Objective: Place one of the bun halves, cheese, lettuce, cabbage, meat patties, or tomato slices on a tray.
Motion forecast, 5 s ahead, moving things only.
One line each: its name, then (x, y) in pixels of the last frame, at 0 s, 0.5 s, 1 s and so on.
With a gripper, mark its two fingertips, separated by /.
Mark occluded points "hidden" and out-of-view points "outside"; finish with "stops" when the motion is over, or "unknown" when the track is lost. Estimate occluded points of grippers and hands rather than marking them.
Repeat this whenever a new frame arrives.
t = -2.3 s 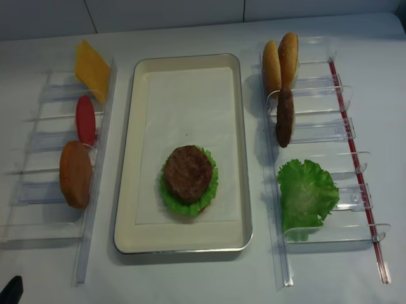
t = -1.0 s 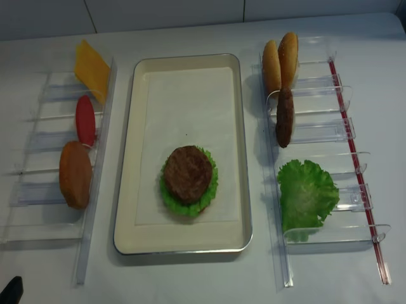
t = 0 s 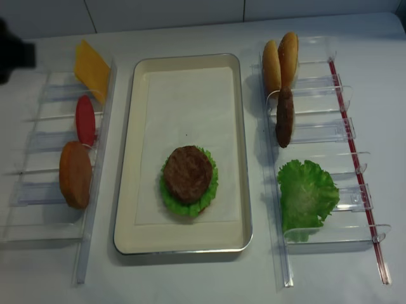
orange cheese slice: (93, 72) (93, 72) (93, 72) (93, 72) (93, 72) (94, 71) (91, 61) (89, 51) (85, 38) (84, 32) (125, 91)
black gripper: (30, 46)/(30, 65) (76, 40)/(59, 45) (91, 36)/(68, 35) (92, 38)/(70, 39) (99, 51)/(78, 52) (100, 53)/(79, 53) (94, 39)/(79, 42) (88, 25)/(79, 31) (82, 13)/(79, 20) outside (108, 60)/(109, 73)

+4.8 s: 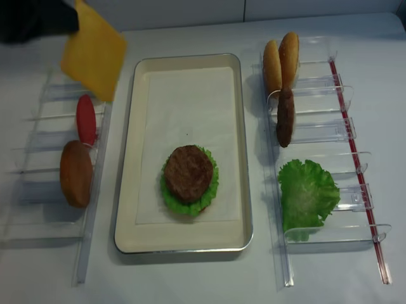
orange cheese slice: (94, 51) (158, 131) (180, 140) (201, 148) (193, 163) (189, 169) (186, 169) (183, 169) (185, 174) stops
black gripper: (77, 16)/(77, 30) (140, 104)/(141, 116) (165, 114)/(166, 125) (188, 124)/(189, 134) (177, 139)/(178, 150) (171, 147)/(172, 156) (168, 147)/(168, 156) (165, 146)/(165, 157) (173, 150)/(174, 161) (168, 138)/(166, 151) (146, 105)/(136, 121)

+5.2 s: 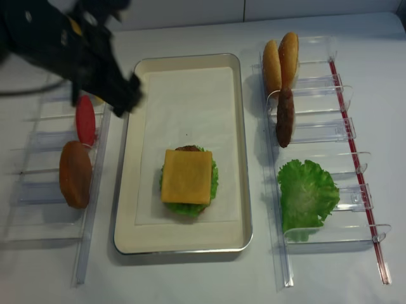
black gripper: (139, 95)/(127, 111) (75, 33)/(67, 52) outside outside (35, 291)/(40, 293) (39, 288)/(44, 290) (32, 282)/(38, 283) (25, 275)/(30, 277) (22, 272)/(27, 274) stops

